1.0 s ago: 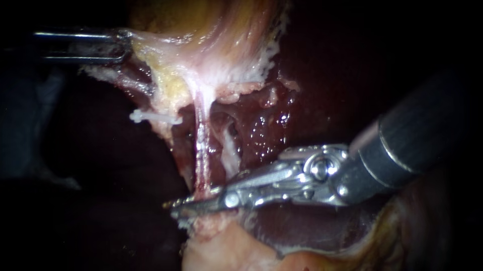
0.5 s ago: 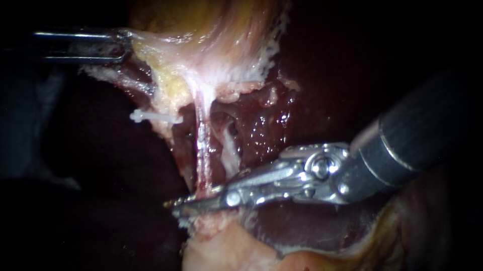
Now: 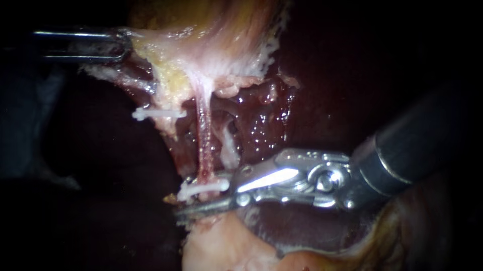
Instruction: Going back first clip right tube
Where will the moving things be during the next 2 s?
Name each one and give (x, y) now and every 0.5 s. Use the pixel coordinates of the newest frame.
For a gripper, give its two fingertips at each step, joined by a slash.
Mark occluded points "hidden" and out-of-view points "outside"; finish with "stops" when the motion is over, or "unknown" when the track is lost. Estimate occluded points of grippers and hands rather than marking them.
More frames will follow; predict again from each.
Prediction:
white surgical clip: (204, 188) (208, 180) (208, 180) (211, 180) (217, 181)
white surgical clip: (159, 114) (159, 114) (159, 114) (166, 116) (182, 123)
yellowish gallbladder: (205, 41) (205, 41) (205, 41) (210, 43) (217, 45)
thin reddish tissue tube: (205, 145) (208, 145) (208, 145) (213, 145) (222, 146)
left gripper: (131, 43)/(130, 49) (131, 43)/(130, 49) (131, 43)/(130, 49) (140, 47)/(139, 53) (156, 56)/(154, 62)
right gripper: (186, 182)/(176, 216) (239, 162)/(236, 206) (292, 138)/(292, 185) (303, 133)/(303, 181) (303, 133)/(303, 181)

